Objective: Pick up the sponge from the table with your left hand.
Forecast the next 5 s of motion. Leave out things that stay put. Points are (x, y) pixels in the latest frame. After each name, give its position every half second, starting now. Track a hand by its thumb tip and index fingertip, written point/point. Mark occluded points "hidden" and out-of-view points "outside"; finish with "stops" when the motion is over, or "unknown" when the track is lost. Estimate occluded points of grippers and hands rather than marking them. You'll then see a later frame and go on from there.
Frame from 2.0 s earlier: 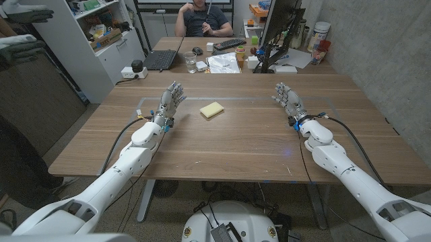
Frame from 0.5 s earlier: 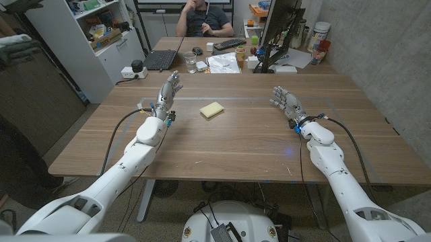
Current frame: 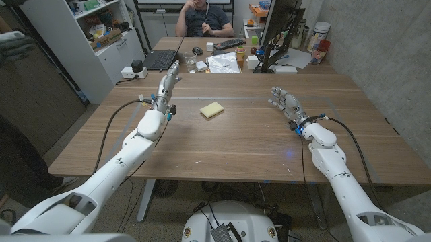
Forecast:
left robot hand: (181, 79)/(178, 61) (183, 56)/(180, 48) (193, 47)/(189, 37) (204, 46)/(200, 32) (217, 48)/(212, 33) (226, 56)/(221, 39) (229, 65)/(225, 48) (230, 75)/(228, 59) (229, 85)/(229, 69) (228, 93)/(229, 78) (227, 100)/(229, 86)
right robot hand: (268, 101)/(272, 89) (267, 101)/(271, 89) (267, 100)/(270, 88) (266, 97)/(269, 85) (265, 96)/(268, 83) stops

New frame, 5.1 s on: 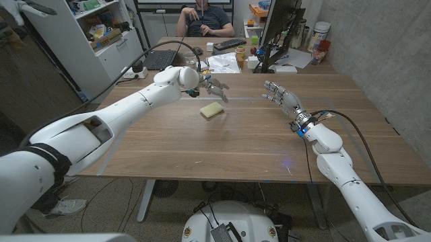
yellow sponge: (211, 110) (211, 110) (211, 110) (211, 109) (210, 107) (211, 106) (212, 102) (213, 94) (213, 84) (212, 73) (211, 65)
left robot hand: (227, 101)/(229, 88) (223, 108)/(225, 94) (219, 113)/(220, 99) (216, 114)/(219, 102) (214, 111)/(221, 105) (214, 109)/(223, 104) (213, 105)/(221, 102) (213, 97)/(220, 96) (213, 87)/(221, 87) (214, 76)/(222, 77) (214, 67)/(222, 65)

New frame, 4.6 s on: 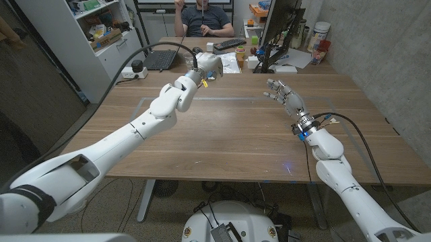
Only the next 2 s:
yellow sponge: (212, 71) (211, 63) (210, 57) (210, 54) (210, 52)
left robot hand: (214, 74)/(222, 75) (213, 65)/(222, 63) (212, 58)/(222, 53) (210, 54)/(221, 49) (209, 50)/(220, 46)

